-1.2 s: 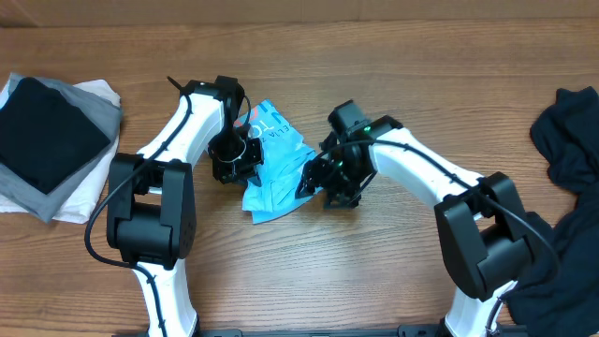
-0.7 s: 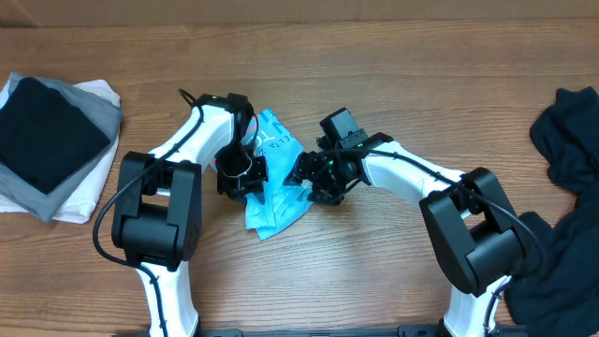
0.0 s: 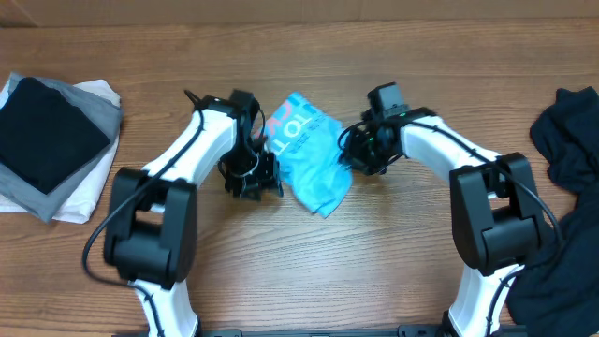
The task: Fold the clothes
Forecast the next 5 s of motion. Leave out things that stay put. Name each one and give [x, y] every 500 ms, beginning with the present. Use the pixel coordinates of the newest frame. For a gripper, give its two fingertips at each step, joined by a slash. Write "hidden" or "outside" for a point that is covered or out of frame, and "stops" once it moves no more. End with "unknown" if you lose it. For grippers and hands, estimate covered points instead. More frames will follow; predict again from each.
light blue printed T-shirt: [308, 153] [319, 152] [322, 154] [276, 141] [197, 122] [84, 109] [51, 125] [47, 130] stops
robot's left gripper: [261, 199]/[282, 194] [254, 117]/[286, 115] [291, 134]/[309, 134] [288, 145]/[290, 144] [168, 92]/[170, 92] [27, 87]/[32, 86] outside outside/[8, 103] [163, 88]/[210, 83] [182, 160]/[231, 154] [151, 164]/[211, 168]
robot's right gripper: [342, 161]/[347, 164] [357, 161]/[365, 163] [358, 163]/[368, 166] [360, 164]/[374, 167] [403, 156]/[418, 162] [404, 161]/[419, 167] [404, 164]/[419, 170] [398, 163]/[426, 174] [381, 137]/[418, 150] [405, 123]/[450, 136] [414, 155]/[465, 160]

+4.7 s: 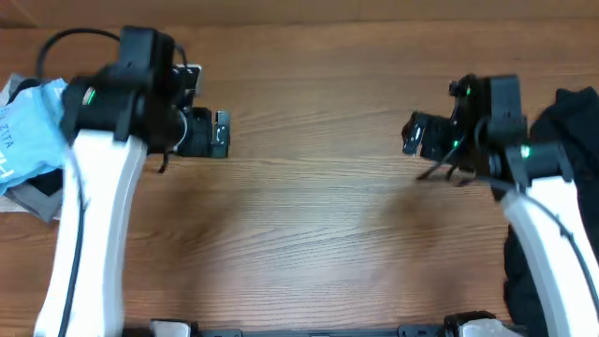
robot's left gripper: [176, 143]/[229, 142] [146, 191]/[206, 194] [150, 221]/[207, 223] [150, 221]/[207, 224] [150, 221]/[207, 224] [150, 221]/[207, 224] [150, 221]/[207, 224] [150, 229]/[207, 231] [162, 195]/[214, 197] stops
robot's right gripper: [404, 132]/[451, 142] [422, 161]/[474, 167] [413, 167]/[463, 174] [417, 165]/[467, 166] [443, 180]/[495, 182] [429, 190]/[479, 189] stops

